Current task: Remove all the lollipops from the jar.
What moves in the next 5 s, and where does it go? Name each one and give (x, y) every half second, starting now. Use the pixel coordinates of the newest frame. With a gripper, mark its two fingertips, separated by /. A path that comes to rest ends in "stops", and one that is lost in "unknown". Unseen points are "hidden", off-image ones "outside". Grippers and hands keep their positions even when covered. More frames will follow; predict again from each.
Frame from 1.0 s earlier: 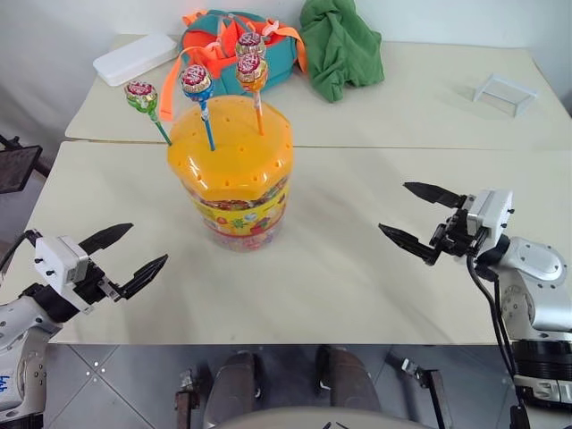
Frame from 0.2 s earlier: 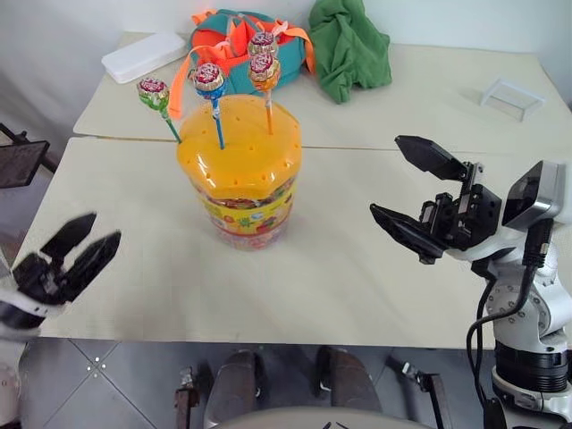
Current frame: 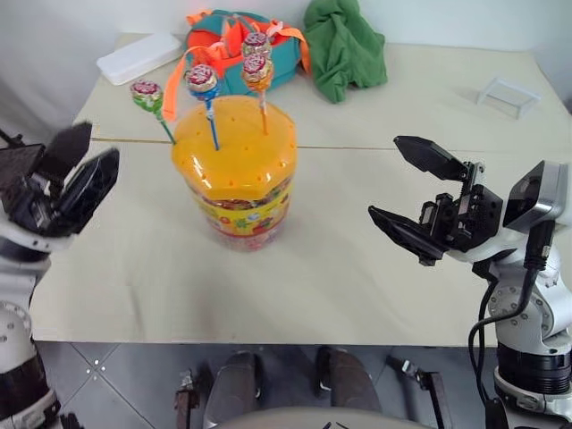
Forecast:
green lollipop: (152, 109) (140, 109) (59, 43) (62, 230) (90, 285) (89, 290) (89, 290) (92, 290) (94, 290) (93, 291) (88, 294)
blue lollipop: (205, 101) (195, 103) (190, 104) (186, 105) (188, 103) (181, 104) (140, 49) (128, 133) (116, 216) (109, 252) (104, 257)
orange lollipop: (259, 88) (249, 89) (249, 90) (242, 91) (243, 89) (239, 88) (238, 88) (238, 88) (238, 89) (232, 90) (226, 95)
white lollipop: (257, 67) (249, 68) (248, 69) (239, 68) (241, 67) (239, 66) (237, 66) (236, 67) (236, 68) (231, 69) (226, 74)
left gripper: (90, 122)/(118, 149) (141, 104)/(171, 121) (75, 49)/(80, 52) (60, 213)/(68, 220) (56, 211)/(80, 230) (200, 113)/(213, 152) (166, 72)/(172, 77) (117, 104)/(131, 114) (68, 136)/(90, 151) (67, 145)/(90, 171) (86, 176)/(100, 207)
right gripper: (393, 139)/(368, 207) (390, 140)/(364, 208) (371, 139)/(348, 224) (341, 204)/(348, 276) (358, 204)/(361, 272) (396, 140)/(374, 223) (382, 147)/(362, 230) (348, 135)/(334, 217) (313, 124)/(306, 204) (263, 108)/(255, 179) (227, 116)/(221, 156)

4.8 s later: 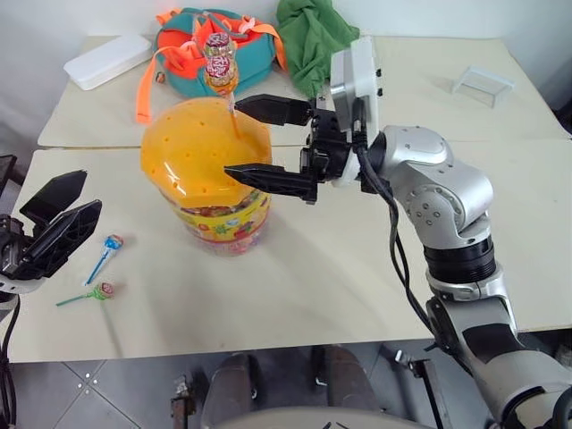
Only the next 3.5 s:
orange lollipop: (224, 92) (229, 99) (321, 163) (413, 226) (412, 251) (412, 252) (412, 253) (406, 250)
white lollipop: (223, 71) (232, 79) (227, 79) (223, 79) (232, 77) (231, 77) (325, 82) (430, 162)
left gripper: (87, 172)/(102, 202) (86, 182)/(97, 215) (109, 196)/(123, 244) (133, 209)/(149, 272) (65, 188)/(78, 233) (59, 185)/(68, 228) (98, 195)/(108, 249) (145, 221)/(153, 284)
right gripper: (234, 105)/(223, 169) (217, 131)/(216, 138) (319, 178)/(316, 187) (420, 225)/(416, 237) (320, 103)/(313, 142) (244, 97)/(241, 116) (314, 110)/(313, 116) (431, 171)/(428, 179)

